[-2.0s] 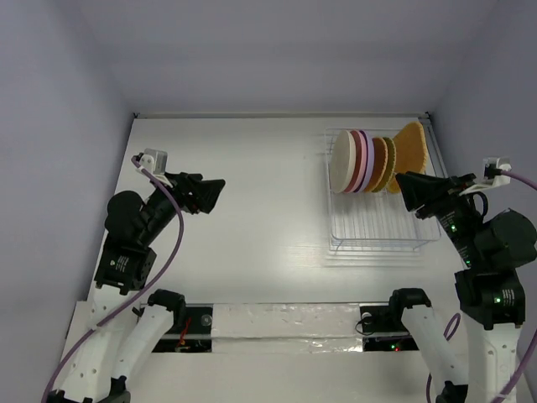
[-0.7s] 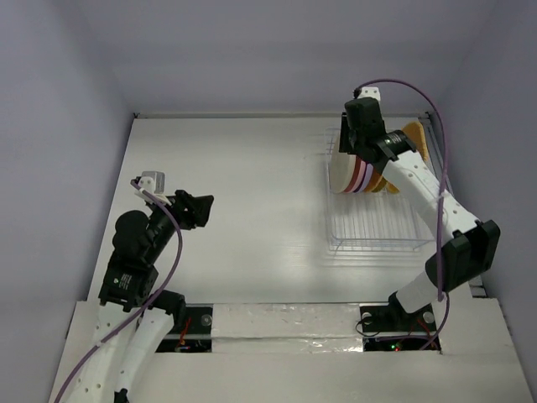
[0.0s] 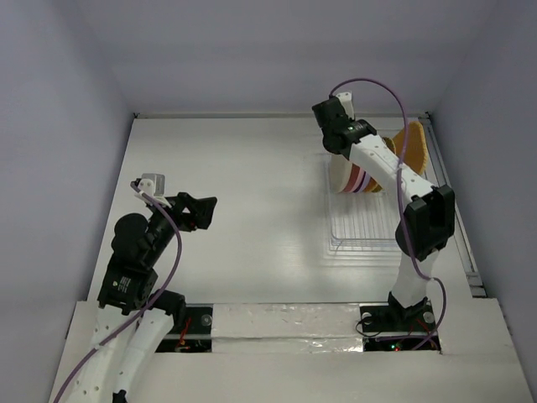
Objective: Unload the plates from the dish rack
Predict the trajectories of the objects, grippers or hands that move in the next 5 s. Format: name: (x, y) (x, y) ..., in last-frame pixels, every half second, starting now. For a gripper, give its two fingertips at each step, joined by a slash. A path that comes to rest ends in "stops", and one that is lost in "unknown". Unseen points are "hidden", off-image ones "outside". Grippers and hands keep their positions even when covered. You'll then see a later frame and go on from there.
cream plate: (342, 161) (343, 155) (317, 126) (254, 144) (197, 177) stops
pink plate: (352, 161) (352, 161) (352, 161) (352, 161) (352, 161) (352, 161) (352, 161) (352, 161) (352, 161) (352, 161) (346, 147)
left gripper: (216, 199)/(187, 193) (216, 201)/(190, 196) (216, 201)/(190, 196) (215, 200)/(187, 195) (213, 198)/(184, 194) (211, 198)/(186, 194) (203, 198)/(194, 196) (210, 198)/(188, 196) stops
right gripper: (341, 151)/(347, 151) (341, 146)/(346, 147) (330, 130)/(336, 131) (275, 145)/(278, 143) (218, 170)/(218, 165) (248, 165)/(249, 160) (349, 145)/(359, 148) (348, 153)/(359, 155) (349, 152)/(358, 153) (350, 151)/(356, 152) (351, 143)/(356, 144)

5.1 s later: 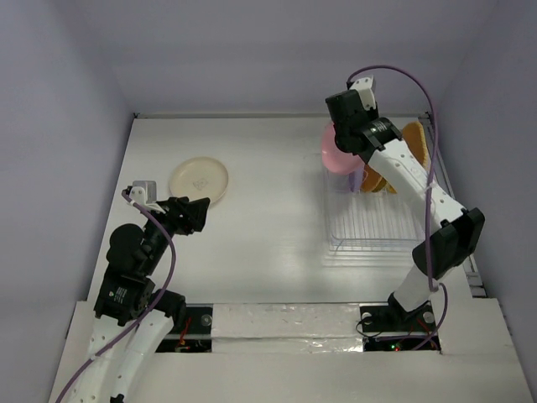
pink plate: (345, 144) (313, 133) (260, 144) (204, 165) (201, 180) stops
purple plate: (361, 161) (361, 161) (361, 161) (361, 161) (361, 161) (361, 161) (361, 161) (361, 161) (364, 157) (350, 150) (274, 146)
right gripper: (351, 141)/(356, 142) (334, 137)/(336, 133) (289, 148)/(289, 142) (232, 165)/(232, 160) (252, 162)/(249, 158) (341, 148)/(353, 152) (352, 164)/(366, 164) (360, 155)/(366, 156) (364, 151)/(369, 152) (358, 146)/(362, 146) (302, 149)/(303, 144)

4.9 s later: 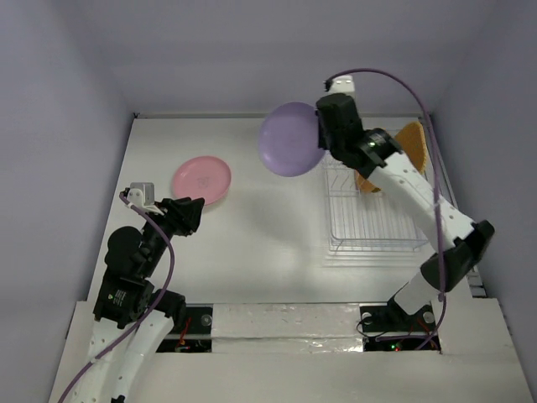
purple plate: (292, 139) (206, 170) (201, 177) stops
round orange woven plate: (372, 165) (372, 165) (372, 165) (372, 165) (372, 165) (372, 165) (375, 159) (367, 144) (273, 170) (267, 175) (266, 180)
right gripper: (320, 144)/(321, 139) (236, 168)/(236, 163) (236, 171)/(235, 164) (323, 162)/(324, 153) (378, 173)/(387, 180) (377, 175)/(386, 180) (382, 171)/(386, 173) (376, 162)/(380, 165) (291, 173)/(295, 177) (282, 177)/(285, 180) (284, 182)/(288, 186)

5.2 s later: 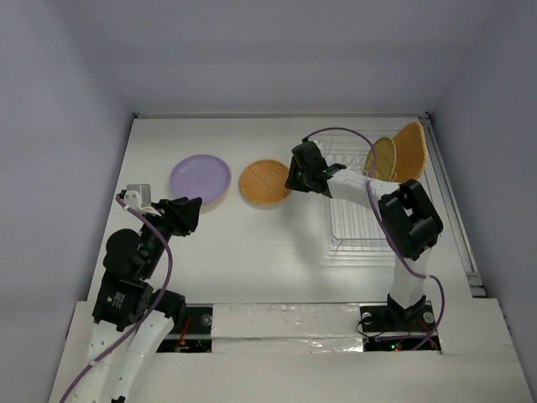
green-rimmed woven plate: (380, 165) (380, 165) (380, 165) (382, 164) (390, 161) (360, 162) (303, 167) (268, 171) (270, 178) stops
square orange woven plate: (406, 157) (406, 157) (406, 157) (406, 159) (406, 177) (405, 194) (405, 194) (405, 195) (405, 195) (405, 195) (407, 183)
white wire dish rack: (380, 190) (380, 190) (380, 190) (380, 192) (376, 208) (372, 222) (372, 222) (372, 222) (372, 222) (372, 222) (378, 213)
right gripper: (285, 185)/(289, 188) (318, 177)/(326, 181) (380, 164)/(391, 171) (386, 170)/(392, 174) (396, 168)/(400, 170) (369, 165)/(373, 168) (316, 165)/(320, 169) (282, 167)/(286, 170) (286, 166)/(299, 170) (305, 177)/(319, 179) (319, 185)/(329, 185)

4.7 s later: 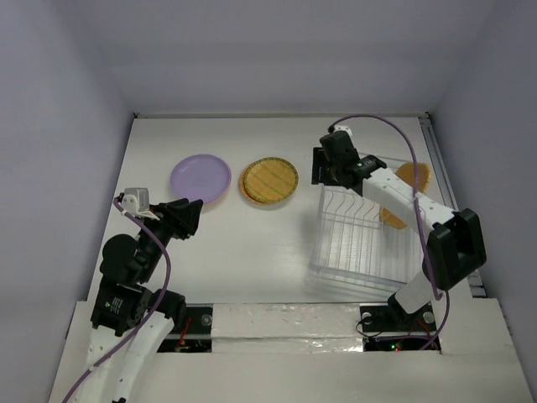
square orange woven plate: (405, 195) (408, 176) (406, 166) (405, 162) (405, 162) (406, 161) (410, 155) (421, 139) (377, 124) (302, 146) (267, 167)
white wire dish rack: (372, 222) (382, 207) (380, 194) (379, 189) (379, 189) (379, 188) (377, 185) stops
right gripper: (314, 183)/(328, 184) (321, 185)/(329, 185) (317, 170)/(328, 170) (321, 148)/(334, 150) (369, 157)/(381, 163) (401, 164)/(409, 169) (408, 159)/(413, 163) (417, 150)/(422, 154) (384, 133)/(387, 140) (314, 149)/(318, 154) (279, 166)/(284, 170)

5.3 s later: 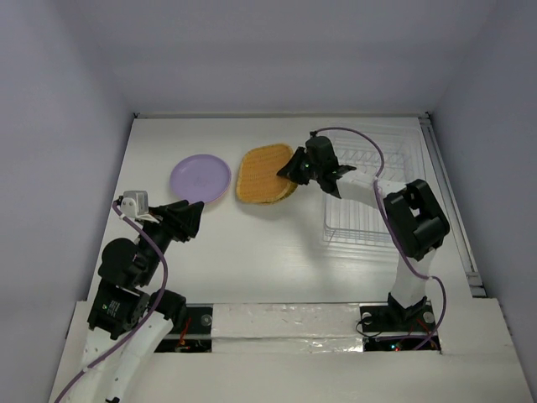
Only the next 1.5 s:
right gripper: (277, 173)/(282, 176) (281, 166)/(289, 173) (290, 158)/(296, 167) (353, 167)/(375, 166)

